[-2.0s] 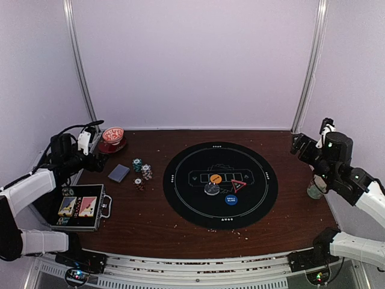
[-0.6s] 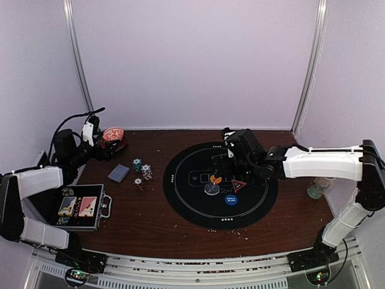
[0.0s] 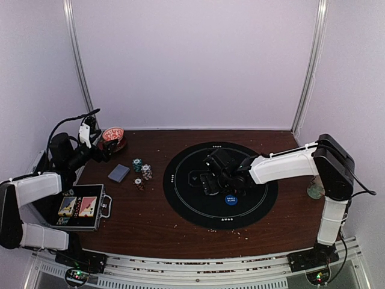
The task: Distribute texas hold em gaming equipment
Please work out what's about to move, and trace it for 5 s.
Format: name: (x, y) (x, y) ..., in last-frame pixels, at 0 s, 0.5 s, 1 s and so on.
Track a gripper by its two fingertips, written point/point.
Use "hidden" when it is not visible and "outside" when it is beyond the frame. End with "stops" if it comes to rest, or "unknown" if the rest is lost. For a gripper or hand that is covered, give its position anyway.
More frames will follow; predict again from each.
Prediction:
clear round dealer button: (212, 188) hidden hidden hidden hidden hidden hidden hidden (227, 219) stops
robot's right gripper: (205, 184)/(224, 176) (202, 192)/(220, 184) (203, 192)/(217, 186) (206, 193)/(219, 188) (225, 215)/(237, 208) (223, 224)/(234, 216) (221, 222)/(233, 214) (217, 219)/(238, 206) (211, 171)/(235, 164) (226, 198)/(247, 190) (222, 203)/(241, 197)

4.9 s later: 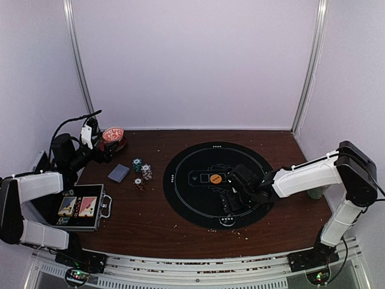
robot's right gripper: (223, 202)/(242, 195) (222, 202)/(238, 197) (225, 200)/(236, 197) (223, 200)/(233, 197) (198, 180)/(209, 177) (171, 176)/(180, 173) (166, 178)/(175, 175) (162, 177)/(174, 174) (162, 178)/(176, 173) (165, 178)/(177, 174) (164, 179)/(180, 173)

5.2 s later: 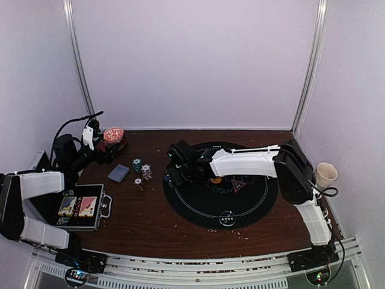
robot's right gripper: (171, 177)/(190, 169) (202, 182)/(223, 175) (205, 179)/(225, 174) (207, 180)/(222, 177) (209, 179)/(220, 177) (210, 179)/(219, 177) (217, 176)/(226, 174) (237, 174)/(247, 174) (259, 175)/(268, 176) (265, 174)/(274, 175) (266, 174)/(275, 175)

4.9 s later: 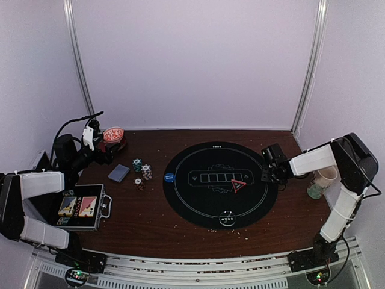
red triangular all-in marker: (238, 185) (238, 185) (238, 185) (238, 185) hidden hidden hidden (234, 154) stops
robot's left gripper: (103, 136)/(120, 144) (103, 136)/(120, 144) (103, 136)/(120, 144) (103, 136)/(120, 144) (103, 136)/(120, 144) (103, 136)/(120, 144) (103, 136)/(120, 144) (104, 136)/(120, 145) (103, 135)/(120, 144) (113, 132)/(126, 145) (133, 135)/(143, 148)
robot's right gripper: (266, 175)/(275, 176) (264, 172)/(275, 174) (256, 167)/(274, 169) (234, 175)/(252, 174) (230, 190)/(245, 188) (231, 183)/(241, 183) (231, 163)/(239, 163) (230, 155)/(243, 154) (229, 145)/(253, 143) (224, 184)/(247, 177) (218, 193)/(241, 185)

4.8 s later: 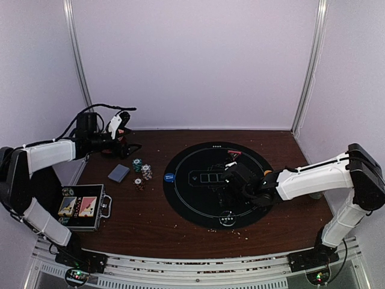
small stack of white striped poker chips: (146, 169) (146, 169) (146, 169) (146, 169) (146, 169) (146, 169) (146, 169) (146, 169) (146, 169) (146, 166) (159, 175)
robot's left gripper: (130, 132)/(140, 146) (136, 145)/(144, 158) (144, 154)/(150, 169) (143, 159)/(149, 172) (144, 161)/(149, 172) (145, 162)/(150, 172) (145, 163)/(149, 172) (145, 164)/(149, 172) (145, 165)/(149, 171) (145, 165)/(148, 171) (152, 162)/(155, 169)
robot's right gripper: (219, 192)/(241, 184) (219, 193)/(241, 185) (220, 194)/(242, 186) (220, 192)/(243, 184) (220, 192)/(243, 184) (220, 192)/(243, 184) (220, 192)/(243, 184) (220, 192)/(243, 184) (220, 192)/(243, 184) (221, 191)/(244, 183) (229, 183)/(253, 178)

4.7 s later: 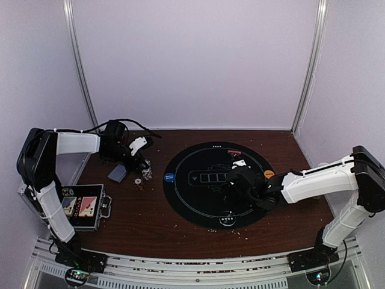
small stack of white striped poker chips: (146, 164) (170, 184) (194, 204) (209, 218) (213, 219) stops
robot's left gripper: (146, 161)/(148, 167) (168, 173)/(169, 181) (198, 204)/(196, 214) (210, 216)/(208, 225) (215, 215)/(213, 225) (214, 216)/(213, 226) (214, 208)/(210, 231) (185, 148)/(191, 174) (139, 139)/(152, 156) (142, 155)/(149, 168) (142, 164)/(148, 177)
robot's right gripper: (224, 187)/(248, 181) (236, 179)/(260, 175) (247, 174)/(270, 174) (252, 171)/(275, 172) (252, 170)/(276, 172) (252, 170)/(275, 172) (252, 170)/(275, 172) (250, 171)/(273, 172) (248, 172)/(271, 173) stops

